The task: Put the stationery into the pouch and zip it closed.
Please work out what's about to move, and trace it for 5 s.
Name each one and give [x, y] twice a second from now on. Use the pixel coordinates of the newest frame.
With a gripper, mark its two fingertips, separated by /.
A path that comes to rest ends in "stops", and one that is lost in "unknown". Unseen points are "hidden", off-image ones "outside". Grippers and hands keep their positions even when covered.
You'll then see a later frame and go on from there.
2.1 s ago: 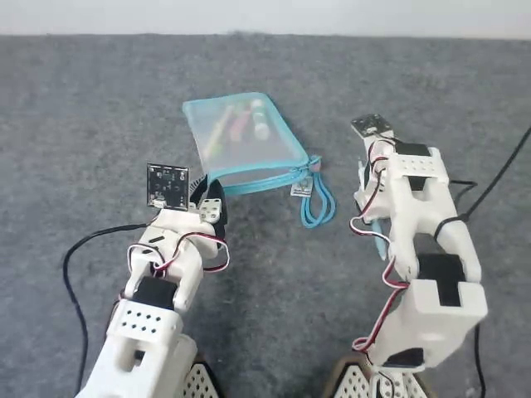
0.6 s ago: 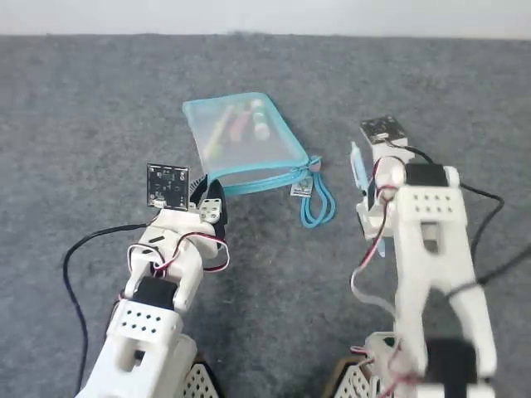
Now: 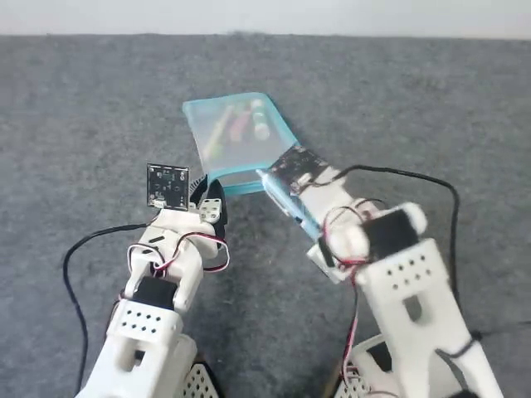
blue mesh zipper pouch: [245, 143] [245, 143] [245, 143] [241, 141] [241, 142] [222, 144] [224, 143] [229, 141] [232, 144] stops
light blue pen: [299, 215] [287, 218] [280, 194] [258, 150] [261, 155] [237, 156] [239, 151] [242, 142] [247, 145] stops
left gripper: [207, 174]/[215, 178] [207, 176]/[216, 180] [207, 176]/[216, 180] [211, 176]/[219, 180] [207, 176]/[216, 180] [172, 172]/[180, 176] [177, 172]/[185, 175] [186, 172]/[194, 175] stops
right gripper: [300, 224]/[309, 218] [290, 227]/[299, 221] [279, 198]/[287, 193] [258, 157]/[267, 152] [265, 154]/[284, 147] [290, 174]/[308, 167] [279, 185]/[296, 176] [289, 170]/[301, 165] [295, 188]/[309, 180] [275, 187]/[295, 178] [275, 179]/[291, 173]

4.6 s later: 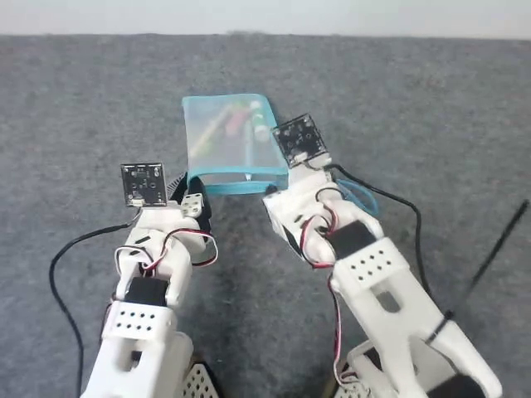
right gripper: [270, 186]/[290, 177] [277, 177]/[292, 172] outside outside outside outside outside outside [373, 172]/[393, 170] [304, 188]/[326, 178] [287, 193]/[307, 183]

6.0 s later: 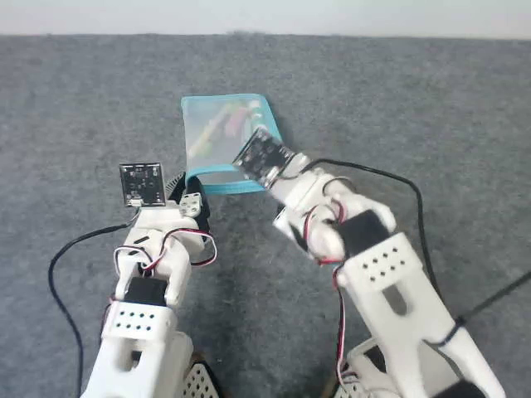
blue mesh zipper pouch: [233, 144] [244, 144] [244, 144] [246, 145] [257, 148] [266, 148] [262, 152] [257, 156] [254, 154] [246, 151] [246, 152]
light blue pen: [247, 145] [257, 145] [258, 145] [260, 146] [268, 148] [273, 149] [269, 153] [265, 158] [262, 155] [255, 150] [255, 150]
left gripper: [186, 172]/[194, 175] [207, 174]/[215, 179] [207, 174]/[215, 179] [207, 174]/[215, 179] [207, 176]/[215, 180] [209, 185]/[216, 188] [199, 180]/[206, 185] [190, 176]/[197, 181] [193, 177]/[200, 183] stops
right gripper: [282, 197]/[291, 190] [265, 216]/[275, 208] [273, 218]/[284, 211] [281, 206]/[291, 200] [279, 202]/[289, 196] [259, 195]/[268, 189] [258, 203]/[267, 197] [256, 211]/[265, 205] [249, 213]/[264, 202] [262, 213]/[290, 186] [286, 199]/[329, 152]

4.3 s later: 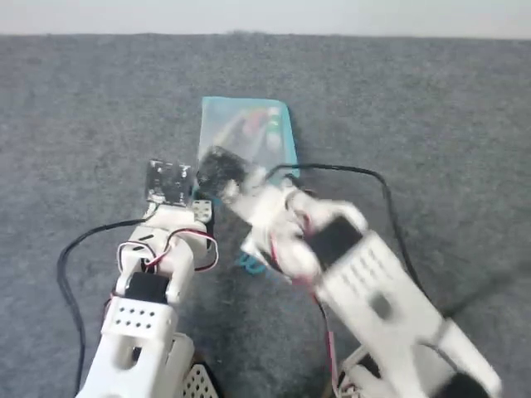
blue mesh zipper pouch: [246, 151] [246, 151] [245, 151] [245, 151] [251, 151] [261, 149] [264, 138] [265, 134] [265, 134] [265, 135] [266, 141]
light blue pen: [255, 150] [255, 150] [254, 150] [253, 149] [259, 150] [269, 151] [273, 147] stops
left gripper: [196, 178]/[202, 184] [196, 178]/[202, 184] [195, 178]/[201, 183] [194, 177]/[201, 182] [194, 176]/[208, 182] [196, 175]/[220, 182] [207, 182]/[232, 187] [209, 184]/[238, 189] [206, 185]/[240, 191] [210, 187]/[250, 197] [240, 195]/[281, 214]
right gripper: [252, 219]/[275, 200] [277, 205]/[314, 165] [278, 192]/[317, 140] [269, 180]/[292, 142] [271, 175]/[283, 157] [277, 174]/[284, 167] [276, 171]/[284, 164] [275, 169]/[284, 163] [275, 169]/[284, 163] [276, 170]/[284, 164] [279, 178]/[287, 172]

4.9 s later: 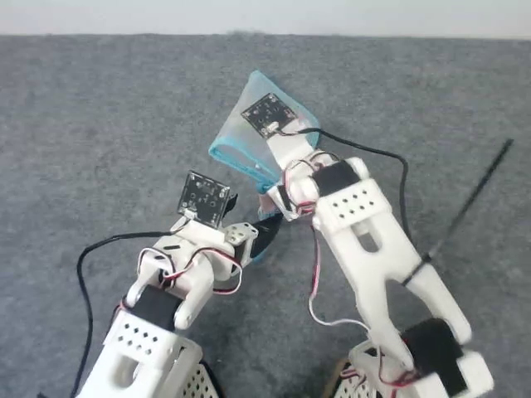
blue mesh zipper pouch: [265, 138] [268, 151] [268, 148] [274, 147] [300, 147] [330, 147] [347, 163] [351, 180] [350, 184] stops
light blue pen: [276, 149] hidden hidden hidden hidden [345, 155] [360, 171] [363, 186] stops
left gripper: [237, 194]/[282, 213] [249, 197]/[275, 218] [227, 189]/[237, 198] [197, 173]/[204, 175] [183, 169]/[191, 170] [173, 167]/[181, 170] [175, 165]/[202, 168] [177, 164]/[218, 167] [176, 166]/[217, 168] [170, 164]/[213, 166] [165, 176]/[211, 177]
right gripper: [279, 174]/[287, 168] [280, 192]/[288, 187] [279, 188]/[287, 183] [289, 183]/[298, 177] [319, 181]/[328, 176] [353, 181]/[363, 177] [360, 196]/[369, 191] [364, 210]/[387, 202] [371, 226]/[419, 211] [380, 249]/[446, 233] [391, 268]/[455, 259]

